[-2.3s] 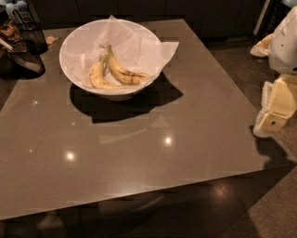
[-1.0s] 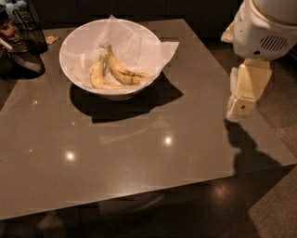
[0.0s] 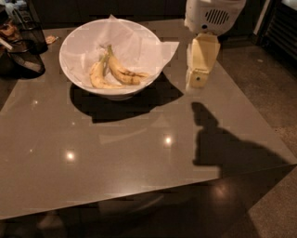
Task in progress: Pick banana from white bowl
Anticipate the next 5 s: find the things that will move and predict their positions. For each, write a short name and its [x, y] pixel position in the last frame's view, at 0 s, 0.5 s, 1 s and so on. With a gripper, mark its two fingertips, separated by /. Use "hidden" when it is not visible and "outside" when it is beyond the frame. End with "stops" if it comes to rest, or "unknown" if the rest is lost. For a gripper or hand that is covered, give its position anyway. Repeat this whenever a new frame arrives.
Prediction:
robot gripper: [192, 91]/[187, 23] [176, 84]/[172, 21] [168, 78]/[166, 18] [151, 68]/[151, 15] [138, 63]/[139, 14] [128, 61]/[131, 16] [123, 61]/[126, 20] [121, 64]/[125, 26] [120, 70]/[124, 36] [122, 73]/[126, 48] [123, 75]/[128, 55]

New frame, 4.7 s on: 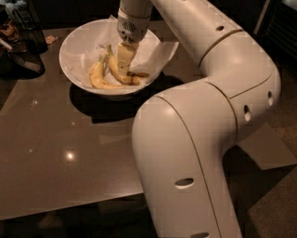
yellow banana with brown marks: [122, 72] [122, 72] [122, 72] [122, 72] [122, 72] [122, 72] [123, 72] [123, 70] [125, 67] [125, 66] [122, 64]
robot gripper: [123, 74]/[127, 52] [124, 76]/[128, 56] [124, 78]/[128, 61] [124, 81]/[128, 65] [124, 84]/[128, 69] [124, 83]/[128, 70] [124, 83]/[128, 72] [125, 81]/[129, 69] [127, 78]/[130, 65] [128, 76]/[131, 63] [124, 76]/[128, 61]

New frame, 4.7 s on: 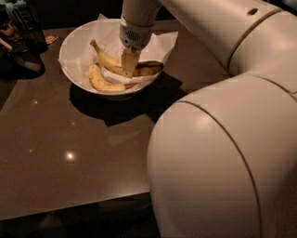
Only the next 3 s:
yellow banana with brown marks: [125, 66] [120, 63] [118, 68] [116, 78] [113, 88] [110, 98] [107, 108]
robot gripper: [127, 77]/[130, 64] [123, 75]/[126, 60] [120, 82]/[124, 65] [119, 93]/[123, 75] [116, 103]/[120, 85] [112, 114]/[117, 95] [108, 125]/[113, 105]

